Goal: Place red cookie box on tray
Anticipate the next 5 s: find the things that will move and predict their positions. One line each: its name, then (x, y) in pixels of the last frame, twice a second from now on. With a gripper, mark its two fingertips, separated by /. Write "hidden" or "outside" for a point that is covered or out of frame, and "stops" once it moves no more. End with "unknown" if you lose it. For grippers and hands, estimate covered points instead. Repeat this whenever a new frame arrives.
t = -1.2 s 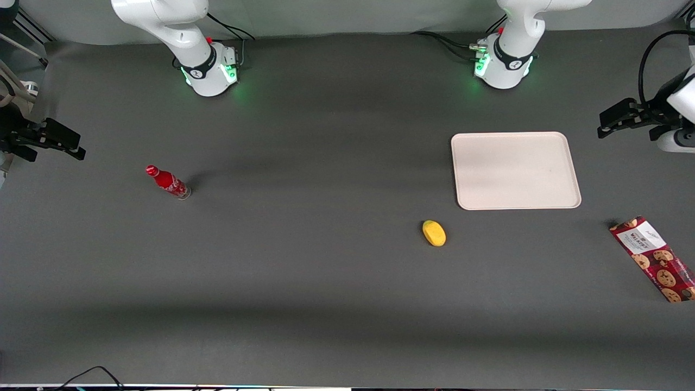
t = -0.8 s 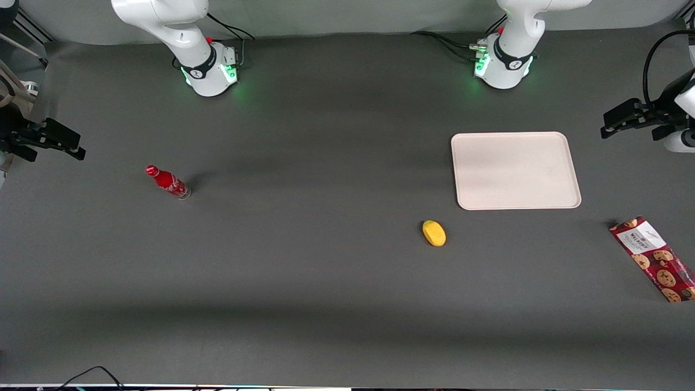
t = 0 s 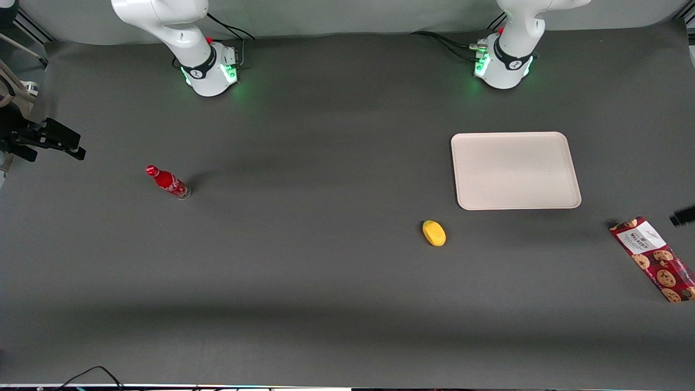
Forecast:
red cookie box: (655, 260) (655, 260) (655, 260) (654, 248) (652, 227) (651, 206) (614, 186) (576, 167) (565, 165) stops
right gripper: (674, 225)/(671, 217) (677, 264)/(672, 257) (658, 273)/(652, 266) (651, 262)/(646, 254) (653, 238)/(648, 229) (655, 213)/(649, 204) (614, 191)/(610, 182) (571, 170)/(567, 161) (557, 167)/(554, 157) (574, 173)/(572, 161) (604, 178)/(602, 164)

